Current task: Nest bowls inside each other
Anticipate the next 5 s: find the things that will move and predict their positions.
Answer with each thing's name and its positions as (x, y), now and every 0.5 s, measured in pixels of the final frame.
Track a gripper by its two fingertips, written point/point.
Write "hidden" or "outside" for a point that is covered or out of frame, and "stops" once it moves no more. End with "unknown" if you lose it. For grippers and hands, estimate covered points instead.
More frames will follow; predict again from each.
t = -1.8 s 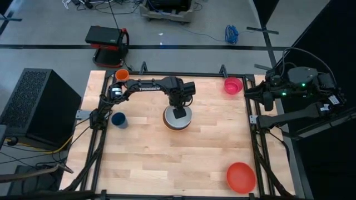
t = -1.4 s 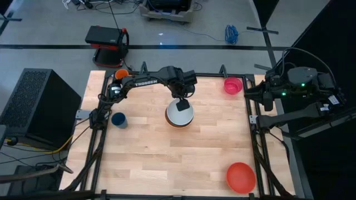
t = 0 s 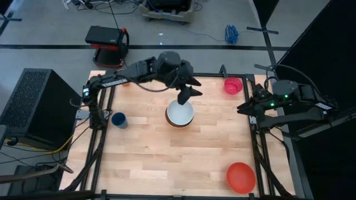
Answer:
robot's left gripper: (195, 84)/(196, 93) (182, 86)/(184, 93) (176, 94)/(178, 100) (175, 95)/(177, 100) (175, 94)/(177, 99) (174, 95)/(176, 99) (173, 93)/(176, 98) stops
robot's right gripper: (240, 111)/(240, 108) (239, 119)/(239, 117) (242, 124)/(241, 121) (256, 107)/(253, 105) (250, 113)/(249, 111) (249, 127)/(249, 126) (254, 131)/(253, 130) (259, 137)/(258, 136) (254, 144)/(253, 143) (249, 150)/(249, 149) (246, 157)/(245, 155)

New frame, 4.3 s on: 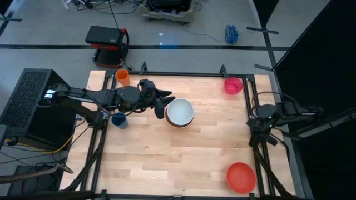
red bowl: (241, 178) (241, 178) (241, 178) (241, 178) (241, 177) (240, 175) (236, 172) (221, 156) (211, 133) (200, 119) (189, 110)
robot's left gripper: (172, 93)/(175, 97) (171, 93)/(174, 97) (171, 93)/(174, 97) (171, 93)/(174, 97) (171, 93)/(174, 98) (171, 93)/(174, 97) (171, 93)/(174, 97) (171, 93)/(174, 97) (171, 92)/(174, 96) (168, 88)/(170, 93) (161, 85)/(164, 90)
robot's right gripper: (251, 147)/(250, 146) (248, 154)/(247, 153) (245, 161)/(242, 158) (243, 165)/(240, 159) (239, 164)/(237, 159) (236, 162)/(236, 161) (229, 161)/(229, 161) (216, 143)/(216, 143) (211, 119)/(211, 119) (204, 102)/(204, 102) (192, 96)/(192, 96)

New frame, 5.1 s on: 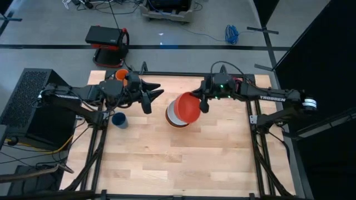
red bowl: (187, 108) (186, 106) (183, 108) (183, 108) (184, 110) (184, 113) (183, 116) stops
robot's right gripper: (190, 94)/(190, 94) (188, 94)/(188, 94) (185, 98)/(185, 98) (186, 96)/(186, 96) (187, 98)/(187, 98) (185, 105)/(185, 104) (183, 106)/(183, 104) (184, 100)/(185, 96) (196, 82)/(197, 80) (223, 71)/(224, 69) (231, 79)/(232, 78)

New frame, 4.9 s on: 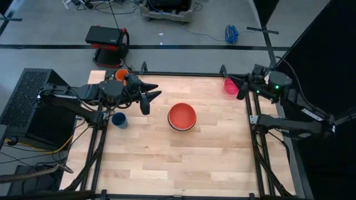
robot's left gripper: (158, 86)/(161, 91) (151, 81)/(155, 85) (141, 75)/(146, 78) (140, 75)/(146, 79) (142, 78)/(147, 81) (143, 79)/(148, 82) (144, 80)/(149, 84) stops
robot's right gripper: (230, 77)/(230, 76) (236, 82)/(237, 81) (239, 88)/(240, 87) (236, 91)/(239, 90) (232, 89)/(240, 87) (228, 91)/(236, 88) (229, 91)/(237, 88) (229, 93)/(237, 89) (230, 93)/(234, 91) (230, 96)/(232, 95) (229, 95)/(229, 95)

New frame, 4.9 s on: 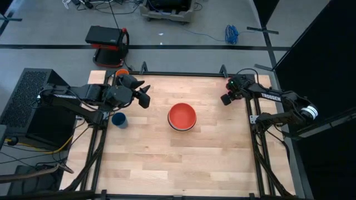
small pink bowl: (235, 86) (231, 88) (218, 84) (206, 87) (197, 98) (187, 109) (185, 113) (186, 113) stops
robot's right gripper: (229, 95)/(230, 95) (225, 92)/(225, 92) (213, 87)/(213, 87) (201, 87)/(201, 87) (191, 105)/(191, 105) (185, 118)/(185, 118) (186, 117)/(186, 117) (187, 116)/(187, 116) (186, 119)/(187, 118) (185, 124)/(186, 120) (181, 108)/(181, 104)

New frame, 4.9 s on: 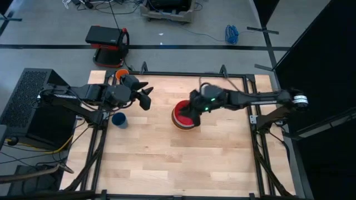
robot's left gripper: (150, 82)/(154, 86) (150, 80)/(154, 85) (145, 84)/(148, 89) (144, 90)/(147, 94) (133, 105)/(136, 109) (115, 111)/(118, 116) (111, 112)/(117, 119) (108, 111)/(115, 119) (110, 113)/(118, 120) (113, 117)/(119, 121) (116, 118)/(118, 120)
robot's right gripper: (180, 112)/(181, 109) (198, 97)/(196, 93) (211, 101)/(209, 98) (227, 103)/(224, 101) (232, 103)/(229, 101) stops

